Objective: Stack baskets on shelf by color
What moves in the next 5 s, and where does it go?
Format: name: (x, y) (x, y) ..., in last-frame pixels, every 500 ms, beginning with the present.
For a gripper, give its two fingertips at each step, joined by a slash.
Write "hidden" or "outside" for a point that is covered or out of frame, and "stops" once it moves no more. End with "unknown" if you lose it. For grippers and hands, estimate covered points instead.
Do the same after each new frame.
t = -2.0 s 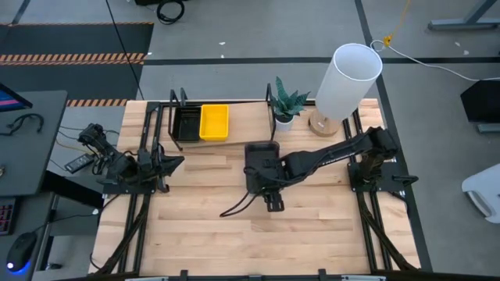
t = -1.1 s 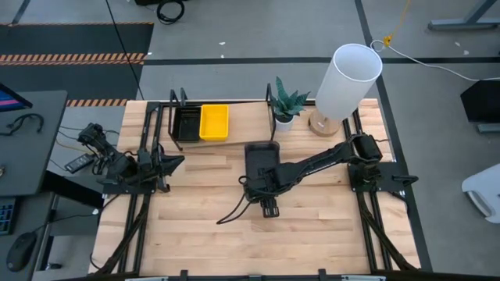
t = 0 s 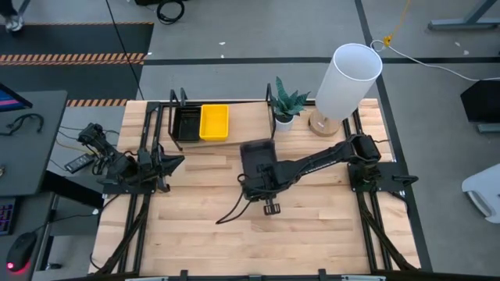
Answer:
gray plastic basket: (259, 165) (256, 155) (253, 144) (250, 132) (252, 116) (254, 111) (252, 114) (252, 114) (252, 118) stops
robot's right gripper: (263, 193)/(263, 193) (258, 184)/(258, 184) (255, 175)/(255, 174) (251, 163)/(251, 162) (250, 140)/(250, 139) (252, 134)/(252, 134) (251, 137)/(251, 136) (249, 141)/(250, 135) (249, 150)/(249, 142) (245, 143)/(245, 134) (247, 134)/(247, 125)

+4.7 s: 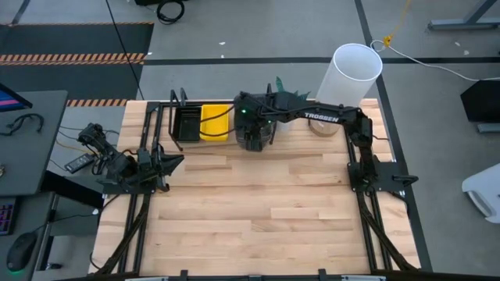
robot's left gripper: (183, 156)/(183, 158) (183, 156)/(183, 158) (182, 154)/(182, 156) (181, 152)/(181, 153) (178, 148)/(178, 148) (177, 145)/(177, 145) (176, 150)/(176, 151) (179, 147)/(179, 148) (179, 149)/(179, 150) (179, 149)/(180, 150) (183, 152)/(183, 154)
robot's right gripper: (243, 138)/(243, 129) (248, 133)/(248, 123) (267, 113)/(269, 103) (319, 95)/(322, 85) (328, 122)/(331, 113) (314, 161)/(315, 152) (311, 173)/(311, 165) (312, 169)/(311, 163) (309, 164)/(309, 159) (308, 157)/(309, 153) (308, 157)/(309, 152)

